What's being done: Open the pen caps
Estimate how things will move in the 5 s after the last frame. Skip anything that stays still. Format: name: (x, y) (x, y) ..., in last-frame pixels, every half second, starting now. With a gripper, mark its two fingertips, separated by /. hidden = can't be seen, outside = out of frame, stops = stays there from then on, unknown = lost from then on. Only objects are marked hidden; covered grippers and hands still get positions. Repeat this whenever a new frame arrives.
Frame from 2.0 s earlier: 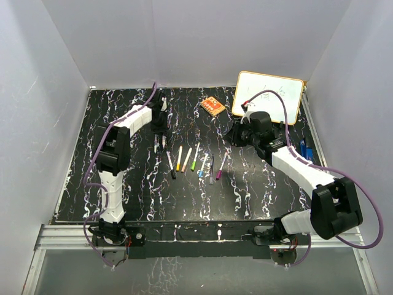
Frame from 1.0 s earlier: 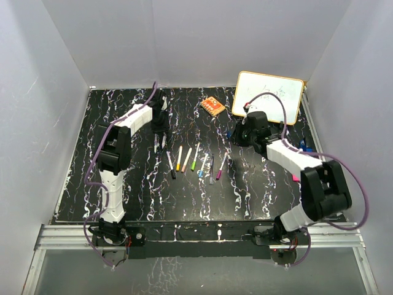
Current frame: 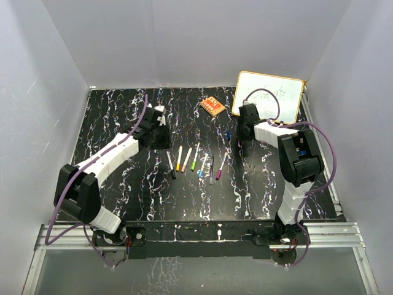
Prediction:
white marker body with black tip: (170, 162) (170, 162) (170, 162) (170, 162) hidden hidden hidden hidden (194, 125) (201, 124) (207, 125)
black marker cap: (173, 175) (173, 175) (173, 175) (173, 175) (173, 175) (173, 175) (172, 175) (172, 169) (186, 150) (203, 140) (209, 140)
robot's left gripper: (166, 146)/(171, 146) (166, 145)/(171, 145) (164, 161)/(170, 160) (164, 166)/(171, 165) (167, 166)/(173, 165) (167, 166)/(173, 166) (169, 166)/(171, 166) (170, 166)/(171, 166) (186, 126)/(187, 125) (203, 130)/(204, 130) (210, 128)/(211, 128)
robot's right gripper: (238, 138)/(242, 138) (237, 137)/(243, 138) (236, 128)/(245, 130) (234, 126)/(243, 127) (234, 131)/(244, 131) (234, 133)/(244, 134) (235, 134)/(244, 135) (235, 134)/(244, 135) (227, 141)/(235, 140) (215, 143)/(221, 142) (208, 146)/(214, 145)

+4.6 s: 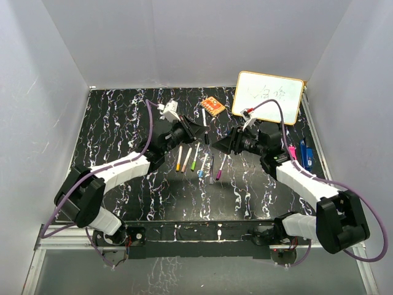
white marker body with black tip: (204, 124) (208, 125) (211, 126) (211, 127) (210, 128) (209, 128) (208, 129) (208, 130) (189, 118) (169, 106) (155, 132)
robot's left gripper: (206, 128)/(207, 128) (211, 130)/(212, 130) (212, 132)/(213, 132) (213, 134)/(213, 134) (212, 134)/(216, 133) (213, 134)/(217, 132) (215, 132)/(216, 132) (211, 132)/(212, 132) (191, 106)/(191, 105) (170, 101)/(172, 101) (156, 135)/(157, 134)
robot's right gripper: (212, 144)/(218, 142) (208, 146)/(213, 144) (208, 145)/(212, 143) (208, 145)/(210, 144) (207, 144)/(209, 144) (207, 145)/(209, 145) (207, 146)/(209, 145) (206, 148)/(208, 147) (204, 158)/(206, 157) (208, 158)/(210, 158) (214, 141)/(217, 141)

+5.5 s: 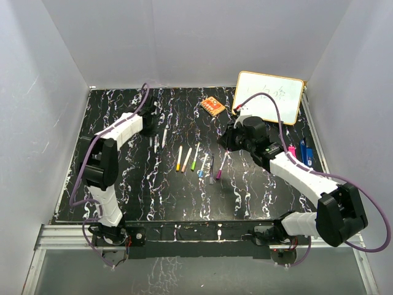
robot's left gripper: (150, 136)/(151, 136) (148, 141)/(149, 141) (148, 142)/(150, 142) (147, 142)/(151, 142) (146, 143)/(149, 142) (136, 126)/(141, 125) (166, 142)/(173, 142) (173, 153)/(182, 153) (175, 155)/(185, 156) (175, 158)/(184, 158) (178, 158)/(181, 158)
robot's right gripper: (218, 141)/(221, 140) (220, 141)/(223, 140) (225, 137)/(227, 137) (234, 136)/(237, 136) (244, 135)/(247, 136) (247, 142)/(250, 143) (243, 142)/(252, 143) (239, 141)/(253, 142) (239, 128)/(254, 130) (239, 120)/(254, 122) (239, 120)/(253, 121)

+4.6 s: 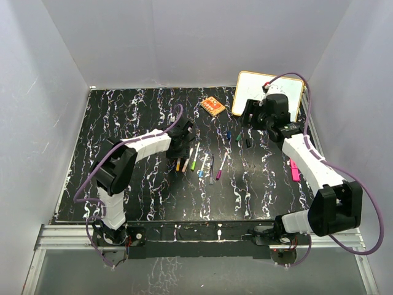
white marker body with yellow end: (179, 157) (179, 157) (185, 146) (197, 135) (199, 133) (199, 135) (199, 134) (199, 133) (199, 134) (199, 135) (190, 130)
yellow marker cap: (178, 167) (178, 167) (183, 158) (198, 148) (202, 146) (202, 148) (203, 147) hidden hidden hidden hidden
robot's left gripper: (175, 158)/(184, 158) (180, 158)/(180, 158) (184, 147)/(185, 147) (197, 138)/(198, 138) (200, 135)/(201, 135) (200, 136)/(201, 136) (201, 135)/(201, 135) (200, 136)/(204, 134) (201, 135)/(206, 133) (204, 135)/(205, 135) (198, 135)/(199, 134)
robot's right gripper: (239, 119)/(254, 120) (238, 120)/(252, 121) (222, 145)/(232, 145) (205, 148)/(214, 146) (198, 151)/(207, 149) (198, 149)/(203, 148) (197, 148)/(199, 148) (197, 148)/(199, 148) (197, 150)/(199, 149) stops

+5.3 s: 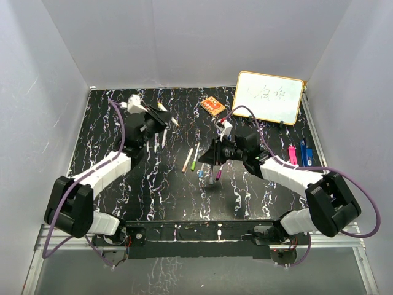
white marker body with yellow end: (168, 114) (165, 112) (167, 131) (170, 138) (171, 140) (171, 141) (171, 141) (171, 141) (171, 141) (171, 141) hidden
robot's left gripper: (173, 114)/(174, 113) (167, 108)/(168, 108) (167, 138)/(169, 138) (172, 140)/(174, 140) (171, 142)/(173, 142) (169, 142)/(173, 142) (167, 140)/(172, 140) (180, 133)/(186, 133) (184, 149)/(190, 150) (184, 157)/(192, 159) (182, 159)/(189, 161)
robot's right gripper: (199, 159)/(201, 158) (211, 154)/(213, 154) (237, 137)/(240, 138) (245, 138)/(249, 138) (249, 141)/(252, 141) (247, 147)/(250, 147) (245, 150)/(248, 151) (242, 149)/(247, 150) (240, 148)/(247, 149) (239, 147)/(248, 148) (240, 138)/(249, 139)

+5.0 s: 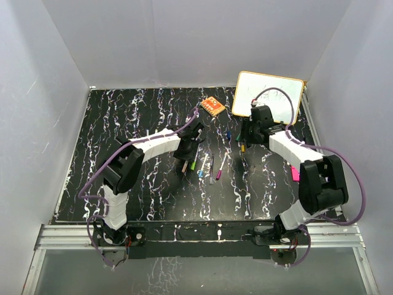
white marker with peach cap: (187, 160) (187, 160) (188, 156) (198, 137) (203, 138) stops
robot's left gripper: (182, 159)/(189, 161) (187, 159)/(188, 160) (187, 155)/(188, 156) (198, 133)/(200, 133) (202, 138)/(203, 137) (204, 137)/(205, 136) (205, 136)/(205, 136) (203, 138)/(208, 135) (205, 137)/(210, 134) (208, 134)/(209, 134) (201, 133)/(202, 132)
robot's right gripper: (240, 138)/(249, 139) (240, 127)/(249, 128) (226, 141)/(234, 140) (206, 153)/(214, 151) (201, 151)/(208, 149) (201, 150)/(206, 149) (202, 150)/(203, 149) (202, 150)/(203, 149) (202, 152)/(203, 151) stops

